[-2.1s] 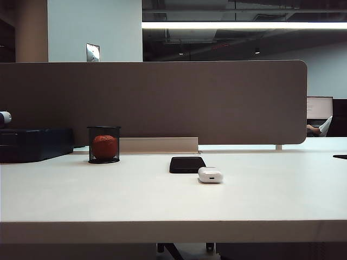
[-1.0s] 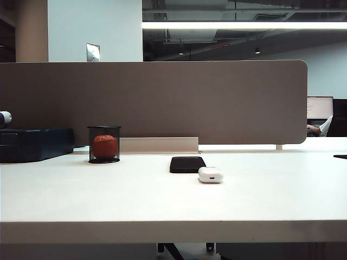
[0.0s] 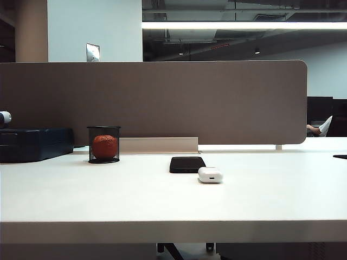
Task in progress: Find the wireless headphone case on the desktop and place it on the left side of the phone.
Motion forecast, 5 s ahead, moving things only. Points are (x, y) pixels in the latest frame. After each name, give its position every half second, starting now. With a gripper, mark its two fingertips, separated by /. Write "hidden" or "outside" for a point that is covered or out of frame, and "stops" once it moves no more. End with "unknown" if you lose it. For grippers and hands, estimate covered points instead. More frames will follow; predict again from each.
robot's right gripper: outside outside outside outside (217, 24)/(260, 48) (201, 85)/(243, 99) (196, 128)/(236, 138) (194, 154)/(235, 162) (189, 166)/(230, 174) (189, 170)/(230, 178) (181, 173)/(223, 179)

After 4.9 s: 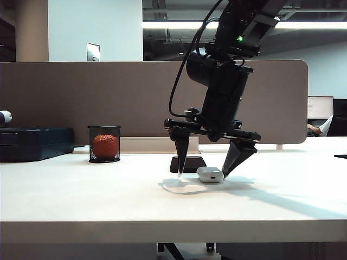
white wireless headphone case: (210, 174) (210, 174) (211, 174) (211, 174) (204, 163) (190, 145) (174, 107) (160, 91) (152, 124) (152, 151) (153, 158)
robot's right gripper: (181, 173)/(223, 179) (186, 176)/(228, 179) (199, 178)/(221, 179) (199, 178)/(220, 179) (199, 176)/(220, 178) (178, 145)/(198, 150) (163, 103)/(181, 110) (150, 86)/(167, 94) (141, 122)/(156, 130) (143, 149)/(158, 156) (143, 157)/(158, 163)

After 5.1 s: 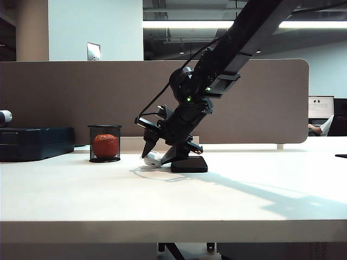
white wireless headphone case: (153, 159) (145, 163) (142, 164) stops
robot's right gripper: (144, 157)/(158, 163) (141, 155)/(161, 164) (138, 125)/(158, 136) (162, 80)/(163, 80) (221, 24)/(221, 24) outside outside outside outside outside outside

